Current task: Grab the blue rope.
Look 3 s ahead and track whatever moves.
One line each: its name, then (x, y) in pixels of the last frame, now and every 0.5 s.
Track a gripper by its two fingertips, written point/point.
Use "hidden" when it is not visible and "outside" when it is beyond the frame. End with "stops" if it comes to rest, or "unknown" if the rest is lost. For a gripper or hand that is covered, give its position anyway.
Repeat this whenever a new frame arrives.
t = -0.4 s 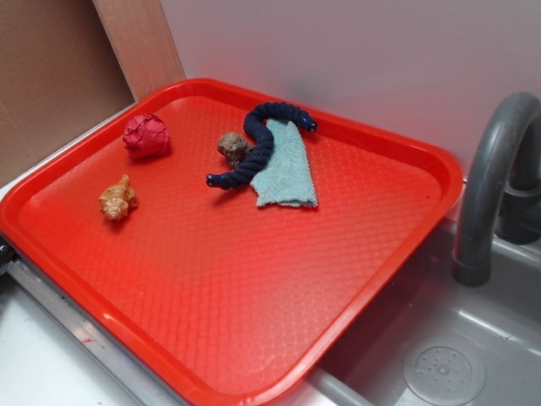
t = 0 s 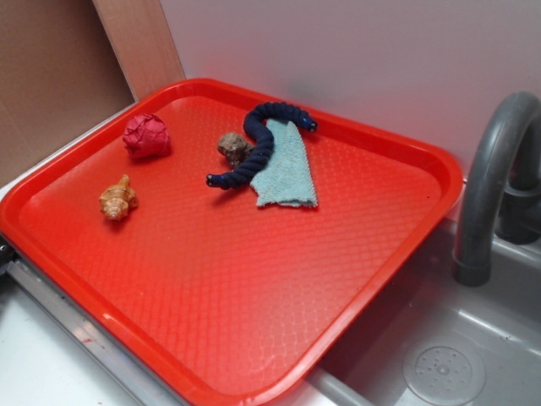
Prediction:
dark blue rope: (262, 140) (262, 140) (262, 140) (262, 140) (262, 140) (258, 138) (239, 126)
light blue cloth: (285, 169) (285, 169) (285, 169) (285, 169) (285, 169) (289, 172) (290, 187)
robot's right gripper: outside outside (87, 36)/(132, 38) (162, 84)/(207, 87) (188, 138)/(231, 144) (206, 152)/(240, 161) (170, 114)/(191, 121)

